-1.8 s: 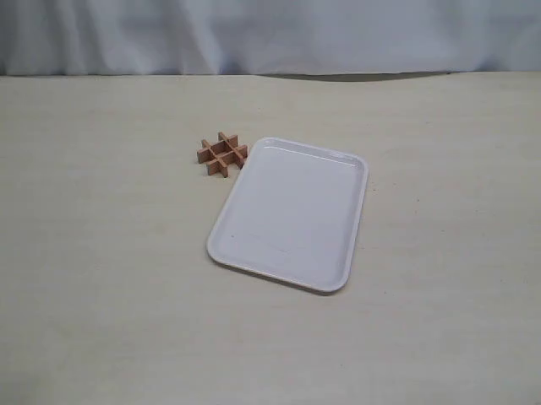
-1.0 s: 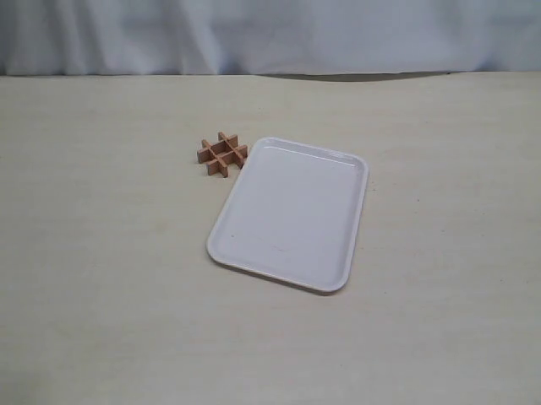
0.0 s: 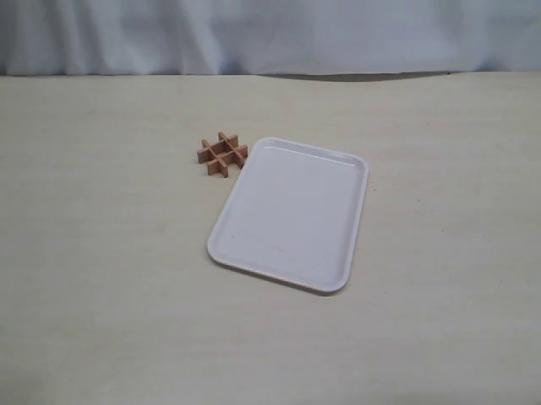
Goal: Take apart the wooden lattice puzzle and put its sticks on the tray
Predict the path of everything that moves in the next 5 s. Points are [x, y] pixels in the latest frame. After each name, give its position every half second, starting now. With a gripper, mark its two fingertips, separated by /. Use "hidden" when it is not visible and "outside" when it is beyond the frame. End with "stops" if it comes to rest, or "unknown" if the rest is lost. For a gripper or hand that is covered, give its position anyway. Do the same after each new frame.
notched wooden stick: [232, 149] [232, 149] [232, 149] [232, 149] [232, 149] [232, 149] [232, 149] [232, 149] [238, 142] [255, 128] [295, 150]
robot's right gripper: outside [360, 81]/[364, 80] [244, 155]/[247, 153] [229, 163]/[243, 153] [229, 158]/[243, 148] [231, 154]/[245, 144] [232, 161]/[246, 152] [234, 162]/[248, 153] [237, 157]/[240, 155] [233, 110]/[237, 108] [327, 169]/[331, 167]

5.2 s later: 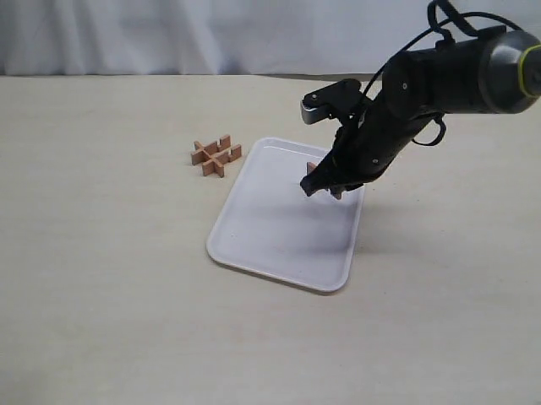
notched wooden stick: [325, 181] [319, 198] stops
notched wooden stick: [209, 159] [209, 159] [209, 159] [209, 159] [209, 159] [208, 159] [209, 155] [206, 115] [283, 170] [290, 196] [285, 202]
robot's right gripper: [332, 188]/[336, 186] [286, 151]/[323, 137] [202, 176]/[233, 156] [200, 180]/[228, 158] [210, 180]/[229, 163] [210, 171]/[229, 155] [221, 165]/[225, 163] [220, 127]/[224, 124] [306, 191]/[310, 188] [287, 192]/[313, 178] [224, 144]/[260, 120]

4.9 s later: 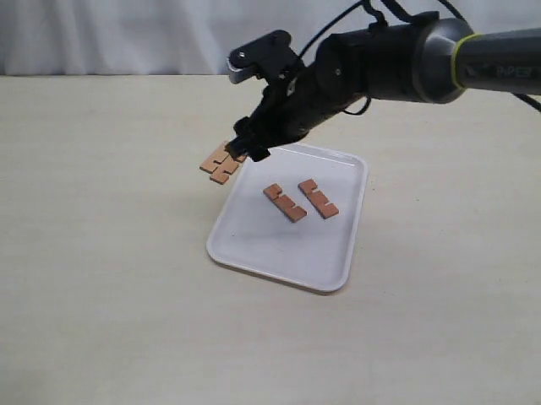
notched wooden stick: [228, 167] [228, 167] [228, 167] [230, 167] [234, 162] [241, 151] [248, 139] [271, 164] [266, 184] stops
robot's right gripper: [238, 150]/[275, 126] [212, 176]/[248, 140] [210, 186]/[243, 145] [203, 185]/[239, 147] [208, 181]/[245, 147] [213, 177]/[240, 151] [216, 142]/[244, 113] [255, 185]/[281, 155] [253, 189]/[288, 150] [205, 160]/[246, 122] [189, 173]/[227, 132]

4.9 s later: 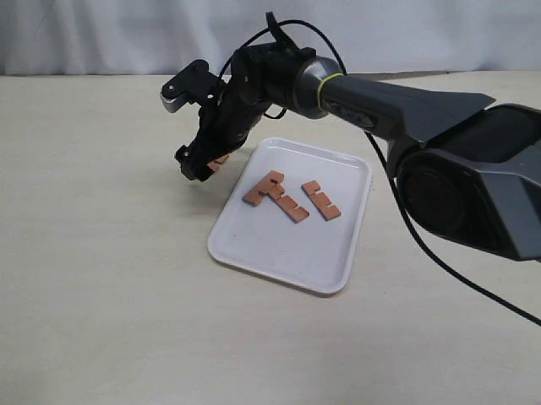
notched wooden stick: [218, 157] [218, 157] [218, 157] hidden hidden [248, 133] [294, 189] [290, 212] stops
robot's right gripper: [188, 174]/[227, 135] [191, 173]/[229, 134] [192, 174]/[231, 140] [196, 171]/[226, 145] [190, 155]/[221, 128] [224, 138]/[261, 116] [266, 192]/[306, 173] [263, 195]/[316, 173] [369, 195]/[373, 194] [520, 141]/[525, 141] outside

